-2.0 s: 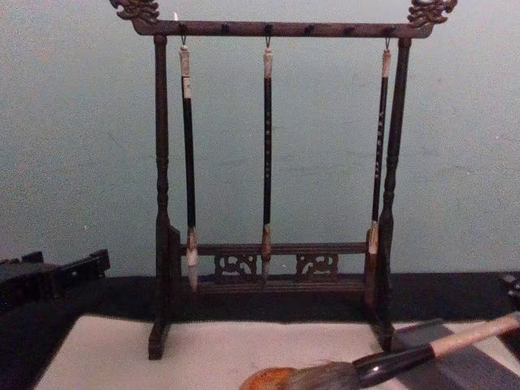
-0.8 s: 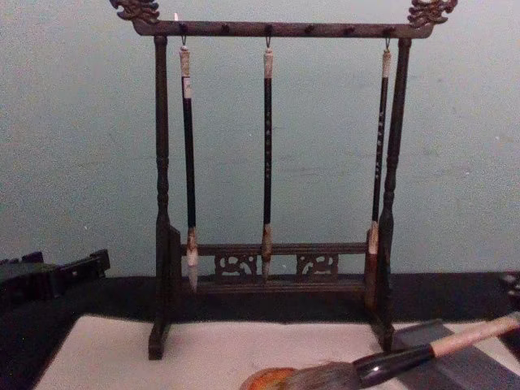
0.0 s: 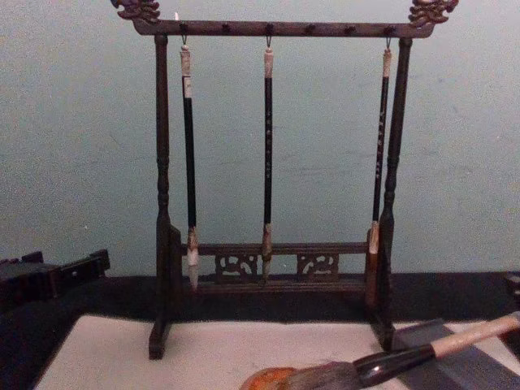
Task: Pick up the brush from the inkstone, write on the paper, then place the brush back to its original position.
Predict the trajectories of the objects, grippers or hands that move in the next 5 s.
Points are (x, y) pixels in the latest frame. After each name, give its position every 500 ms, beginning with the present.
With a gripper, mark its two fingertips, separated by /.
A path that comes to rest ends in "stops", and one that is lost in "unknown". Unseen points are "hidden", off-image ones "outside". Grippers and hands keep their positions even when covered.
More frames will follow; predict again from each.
right gripper: (507, 282)/(518, 268) outside outside outside outside outside (517, 301)/(518, 317) (506, 297)/(518, 318) (499, 293)/(518, 320) (495, 289)/(518, 320) (493, 285)/(518, 320)

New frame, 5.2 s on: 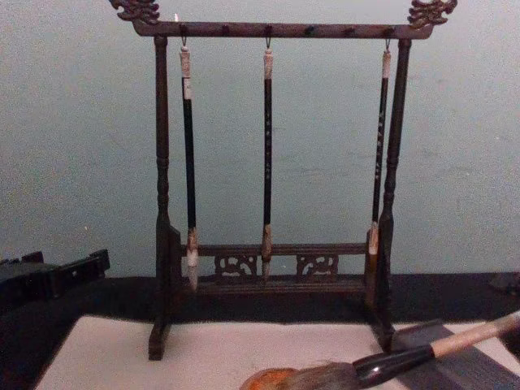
large calligraphy brush with wooden handle: (396, 363) (396, 363) (395, 363) (394, 362) (394, 362) (394, 362) (393, 346) (391, 321) (375, 311) (350, 313) (326, 322)
right gripper: (492, 283)/(518, 319) (492, 280)/(518, 319) (496, 290)/(517, 318) (500, 300)/(515, 318) (502, 305)/(513, 318) (502, 305)/(513, 318) (503, 286)/(514, 299) (505, 254)/(515, 268) (474, 227)/(484, 237) (421, 203)/(432, 206) (377, 196)/(389, 195)

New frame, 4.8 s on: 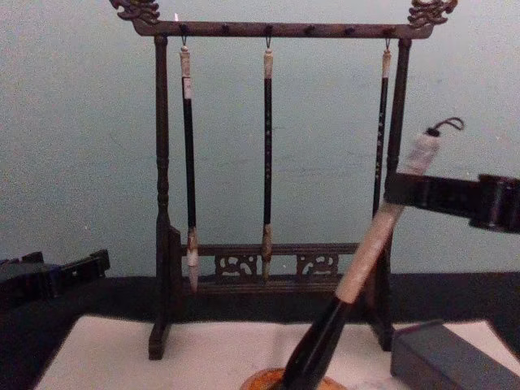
large calligraphy brush with wooden handle: (336, 314) (311, 333) (287, 352) (278, 369) (325, 379) (385, 362) (341, 307) (268, 348) (311, 371) (391, 349) (360, 296)
right gripper: (388, 188)/(401, 187) (359, 209)/(372, 207) (330, 229)/(344, 226) (317, 248)/(332, 246) (369, 267)/(385, 265) (435, 248)/(449, 247) (409, 178)/(424, 180) (325, 218)/(340, 219) (366, 251)/(380, 252) (456, 232)/(470, 234) (440, 168)/(453, 172)

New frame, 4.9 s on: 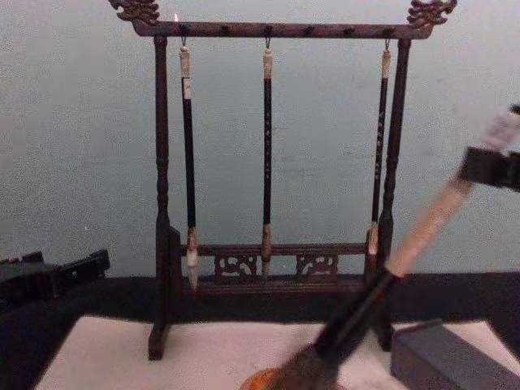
large calligraphy brush with wooden handle: (381, 290) (278, 319) (312, 379) (372, 364) (381, 305) (366, 256) (369, 281) (377, 315) (382, 332) (383, 340) (384, 345)
right gripper: (464, 163)/(477, 167) (345, 188)/(359, 192) (368, 266)/(383, 267) (435, 253)/(450, 255) (461, 193)/(474, 198) (455, 148)/(468, 157) (452, 190)/(465, 201) (460, 232)/(472, 244) (467, 257)/(479, 269) (469, 273)/(481, 284) (472, 286)/(483, 298)

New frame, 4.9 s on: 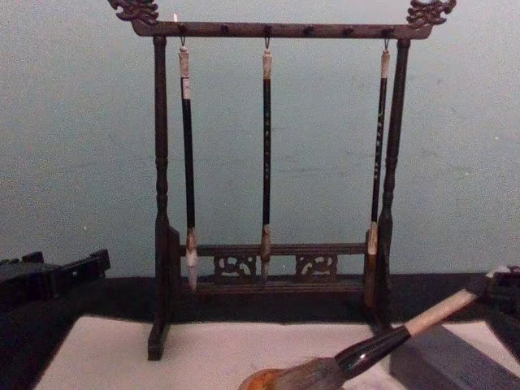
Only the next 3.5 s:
right gripper: (470, 284)/(482, 295) (476, 296)/(487, 308) (476, 296)/(487, 308) (481, 292)/(502, 311) (486, 296)/(513, 307) (488, 306)/(518, 296) (448, 302)/(508, 282) (413, 300)/(475, 274)

